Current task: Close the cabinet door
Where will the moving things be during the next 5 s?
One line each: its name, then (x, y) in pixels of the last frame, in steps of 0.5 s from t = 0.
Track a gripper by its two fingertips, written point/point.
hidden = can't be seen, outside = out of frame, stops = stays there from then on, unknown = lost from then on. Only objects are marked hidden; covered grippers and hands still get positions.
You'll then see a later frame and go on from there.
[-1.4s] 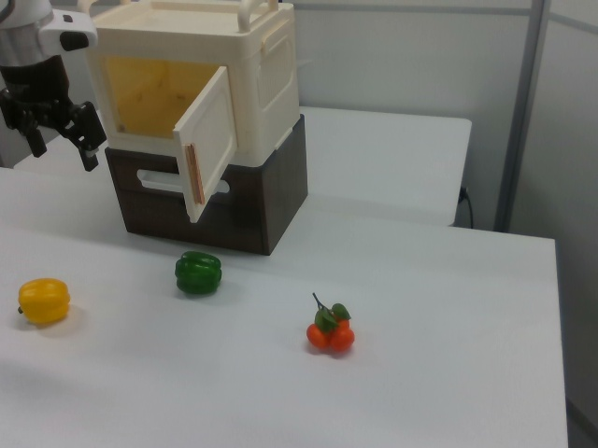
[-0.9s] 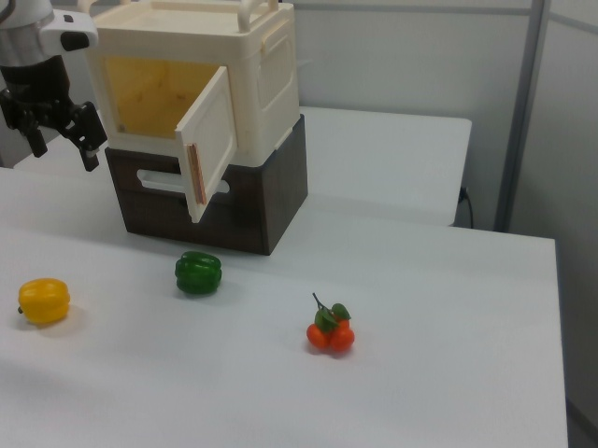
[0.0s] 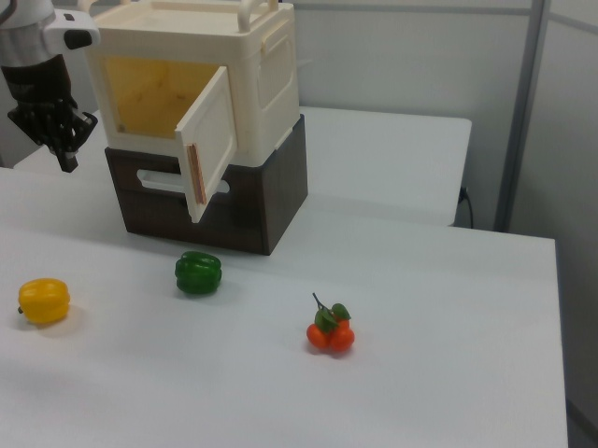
cream cabinet door with orange handle: (207, 140) (207, 140) (207, 140) (205, 140) (199, 139) (193, 138) (186, 131) (176, 117) (168, 105) stops
black robot gripper: (65, 169)/(71, 171) (71, 173)/(77, 175) (138, 184)/(144, 186) (189, 188)/(195, 190) (198, 179)/(203, 180) (206, 169)/(211, 171) (206, 159)/(210, 161) (192, 148)/(197, 150) (182, 138)/(187, 140) (182, 129)/(187, 130) (182, 119)/(187, 121)

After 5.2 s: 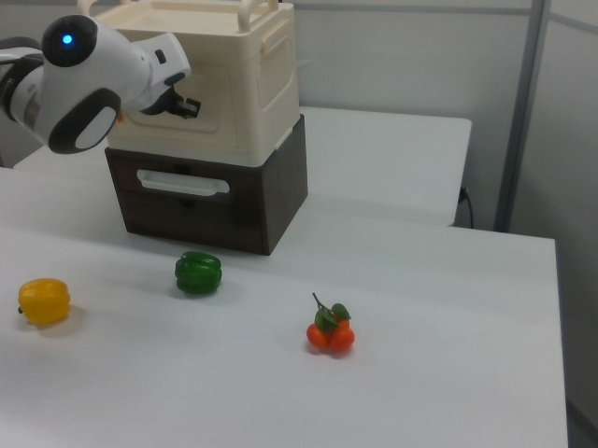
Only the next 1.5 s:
black robot gripper: (182, 116)/(187, 118) (125, 127)/(144, 135) (68, 138)/(100, 153) (12, 148)/(58, 171)

